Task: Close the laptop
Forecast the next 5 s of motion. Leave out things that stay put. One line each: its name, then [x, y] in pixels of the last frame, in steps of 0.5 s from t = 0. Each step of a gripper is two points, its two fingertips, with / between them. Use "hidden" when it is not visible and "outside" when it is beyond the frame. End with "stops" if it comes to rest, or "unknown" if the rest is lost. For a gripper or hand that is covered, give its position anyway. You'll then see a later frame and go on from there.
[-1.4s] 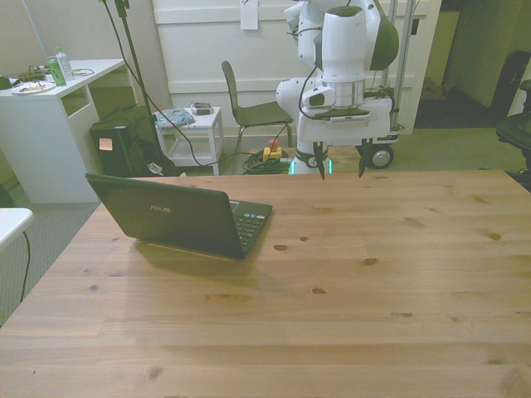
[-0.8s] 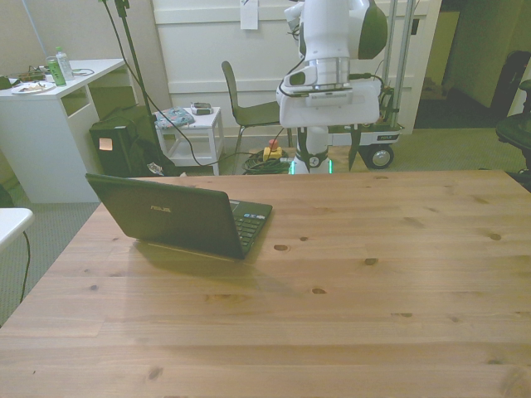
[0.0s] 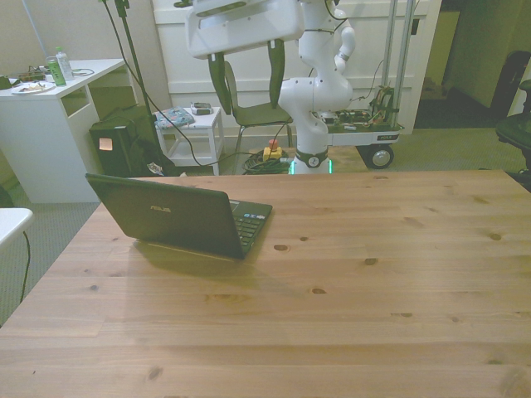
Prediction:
gripper: [230, 111]/[272, 105] [180, 124]/[221, 120] [155, 165]/[192, 168] [155, 182]/[189, 188] [150, 182]/[174, 187] [158, 181]/[165, 182] [174, 178]/[174, 178] [176, 136]/[176, 136] [137, 148]/[137, 148] [138, 179]/[138, 179] [160, 197]/[160, 197]

